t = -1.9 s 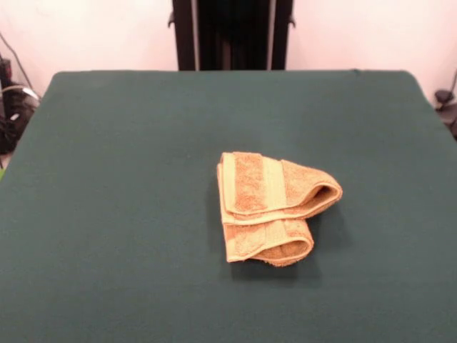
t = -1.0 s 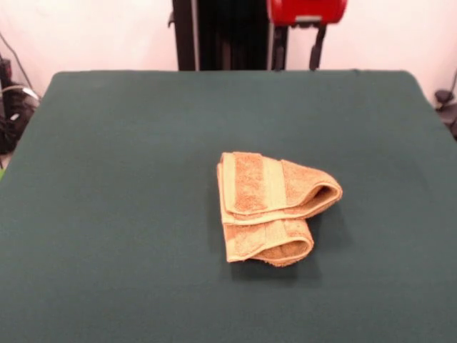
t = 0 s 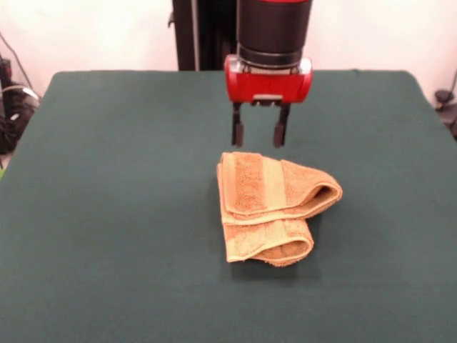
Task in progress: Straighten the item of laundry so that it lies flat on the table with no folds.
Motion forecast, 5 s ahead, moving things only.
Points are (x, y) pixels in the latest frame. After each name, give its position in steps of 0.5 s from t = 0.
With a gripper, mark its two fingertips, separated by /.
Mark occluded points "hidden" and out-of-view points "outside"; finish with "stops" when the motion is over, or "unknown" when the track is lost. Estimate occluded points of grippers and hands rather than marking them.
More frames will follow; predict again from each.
orange towel: (270, 205) (270, 205) (270, 205) (270, 205) (271, 205) (271, 203) (275, 202) (278, 200) (278, 199) (277, 199) (273, 197)
gripper: (278, 145)/(248, 144) (277, 175)/(244, 175) (294, 205)/(260, 205) (342, 216)/(308, 219) (355, 198)/(323, 201) (357, 178)/(327, 182) (359, 175)/(330, 179) (355, 174)/(355, 174) (346, 182)/(346, 182) (340, 190)/(340, 190) (334, 186)/(334, 186)

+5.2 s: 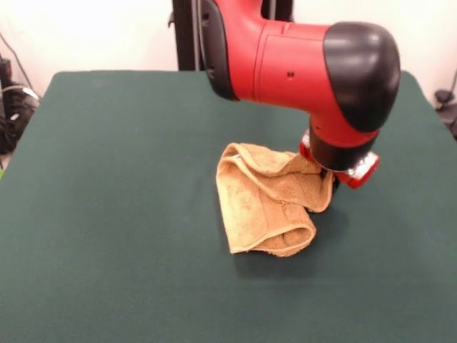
orange towel: (271, 196) (278, 191) (284, 181) (286, 176) (287, 171) (297, 164) (298, 160) (301, 155) (282, 137) (225, 107) (176, 83)
gripper: (330, 184)/(330, 184) (327, 170)/(327, 170) (327, 156)/(327, 156) (327, 149)/(327, 149) (333, 143)/(333, 143) (355, 128)/(355, 128) (360, 121)/(360, 121) (364, 117)/(364, 117) (333, 90)/(333, 90) (232, 46)/(232, 46) (164, 4)/(164, 4)

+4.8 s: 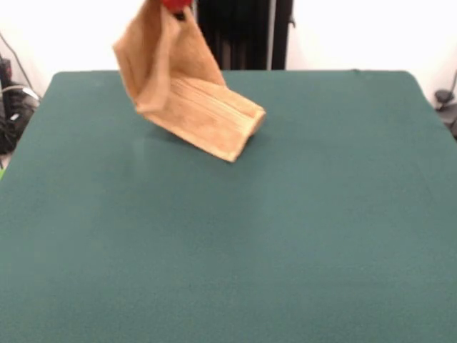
orange towel: (181, 87) (169, 78) (183, 92) (194, 96) (206, 94) (220, 87) (243, 77) (266, 64) (259, 61) (250, 60) (242, 66)
gripper: (178, 15)/(178, 15) (170, 7)/(170, 7) (200, 45)/(200, 45) (219, 52)/(219, 52) (243, 46)/(243, 46) (254, 33)/(254, 33) (272, 1)/(272, 1) outside outside outside outside

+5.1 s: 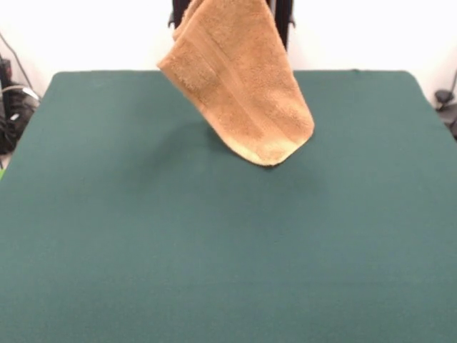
orange towel: (241, 68) (233, 65) (211, 46) (192, 46) (164, 53) (147, 62) (138, 75) (113, 102) (100, 147) stops
gripper: outside outside outside outside outside outside outside (102, 29)/(84, 27) (99, 42)/(65, 37) (104, 47)/(69, 42) (137, 91)/(103, 91)

